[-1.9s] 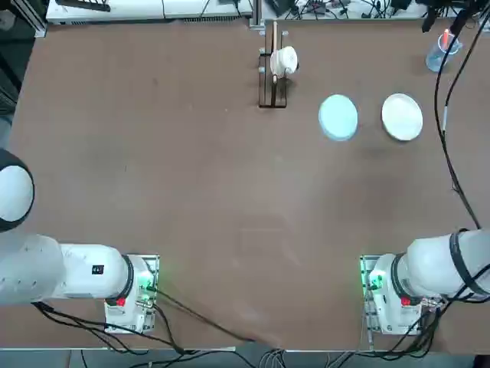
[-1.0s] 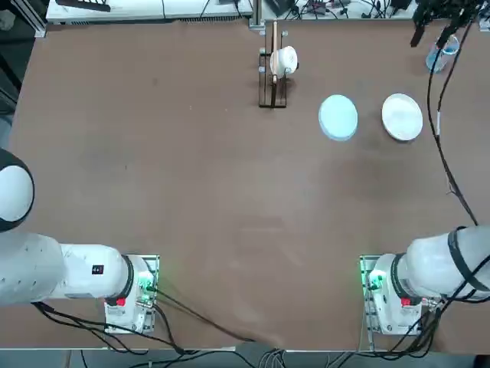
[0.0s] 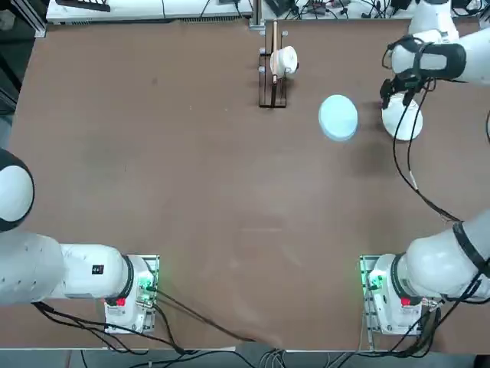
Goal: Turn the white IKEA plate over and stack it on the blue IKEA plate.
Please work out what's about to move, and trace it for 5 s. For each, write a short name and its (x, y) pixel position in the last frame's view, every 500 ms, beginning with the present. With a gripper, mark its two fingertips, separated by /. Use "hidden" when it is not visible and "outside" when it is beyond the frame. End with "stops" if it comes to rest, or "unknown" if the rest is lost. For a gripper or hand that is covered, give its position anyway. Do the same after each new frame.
white plate: (402, 117) (402, 117) (402, 117) (404, 117) (408, 114) (407, 110) (387, 98) (362, 90) (339, 91) (332, 94) (331, 97)
right gripper: (384, 108)/(405, 105) (378, 120)/(397, 117) (380, 125)/(393, 122) (382, 127)/(391, 124) (387, 121)/(393, 119) (387, 111)/(391, 110) (371, 90)/(375, 89) (355, 75)/(359, 77) (345, 80)/(348, 83) (345, 89)/(347, 92) (347, 95)/(348, 99)

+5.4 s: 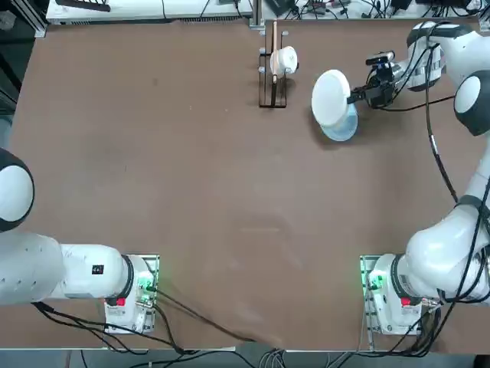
white plate: (331, 98) (330, 106) (331, 112) (336, 111) (337, 111) (339, 111) (339, 113) stops
right gripper: (348, 99)/(348, 103) (346, 108)/(347, 111) (347, 114)/(348, 118) (353, 113)/(353, 117) (355, 112)/(356, 118) (361, 107)/(362, 118) (375, 102)/(379, 112) (389, 96)/(395, 105) (396, 84)/(403, 90) (391, 70)/(401, 69) (372, 84)/(387, 82)

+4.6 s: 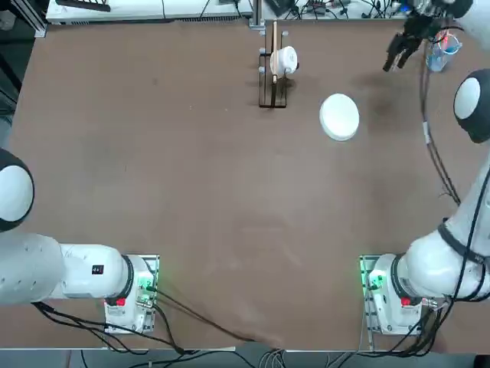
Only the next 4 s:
right gripper: (385, 70)/(399, 67) (368, 88)/(383, 87) (350, 107)/(367, 107) (337, 122)/(354, 123) (335, 124)/(353, 124) (339, 108)/(358, 109) (357, 71)/(378, 72) (370, 51)/(392, 52) outside

